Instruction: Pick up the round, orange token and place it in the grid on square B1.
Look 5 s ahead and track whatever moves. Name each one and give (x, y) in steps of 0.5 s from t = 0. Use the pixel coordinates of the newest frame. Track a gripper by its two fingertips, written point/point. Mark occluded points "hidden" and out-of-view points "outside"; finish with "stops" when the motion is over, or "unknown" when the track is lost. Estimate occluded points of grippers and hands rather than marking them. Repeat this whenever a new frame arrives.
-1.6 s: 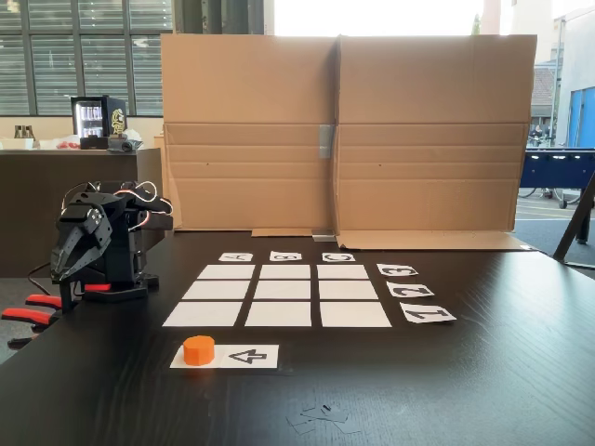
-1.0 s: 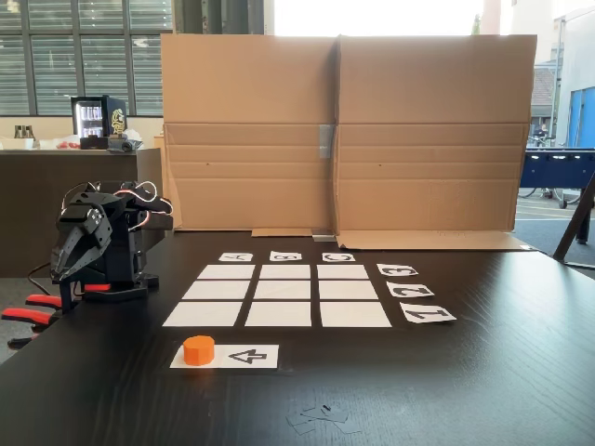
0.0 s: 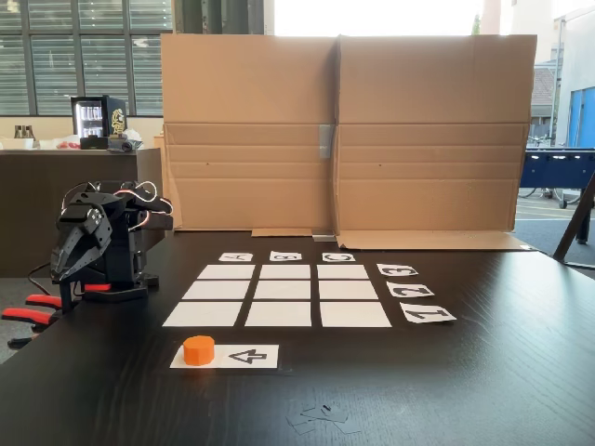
round orange token: (198, 350) (198, 350) (198, 350) (198, 350) (198, 350) (198, 350) (198, 350) (198, 350) (198, 350) (198, 350) (193, 334)
black robot gripper: (55, 283)/(54, 280) (63, 266)/(53, 241) (72, 249)/(51, 203) (80, 232)/(50, 164) (113, 275)/(102, 242) (141, 297)/(145, 278) (168, 319)/(187, 313) (184, 332)/(209, 332) (192, 343)/(218, 348) (194, 350)/(212, 363) (189, 334)/(200, 344)

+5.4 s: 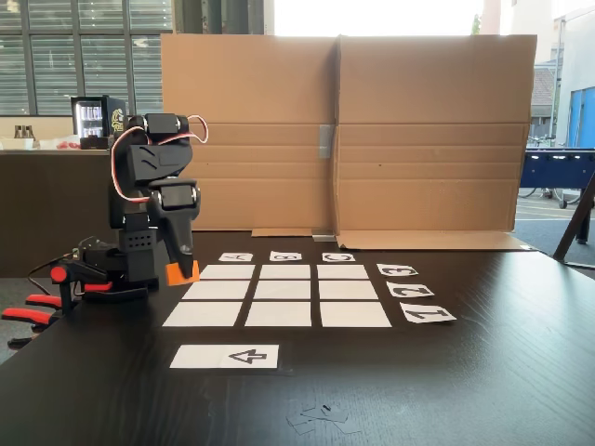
round orange token: (182, 272) (210, 273) (238, 274) (266, 275) (270, 291) (273, 307) stops
black robot gripper: (177, 272)/(188, 277) (203, 273)/(218, 278) (230, 275)/(248, 280) (257, 276)/(278, 282) (260, 292)/(281, 298) (264, 309)/(284, 314) (260, 311)/(313, 303) (224, 273)/(245, 206) (120, 238)/(113, 206) (77, 271)/(74, 264) (64, 284)/(63, 280)

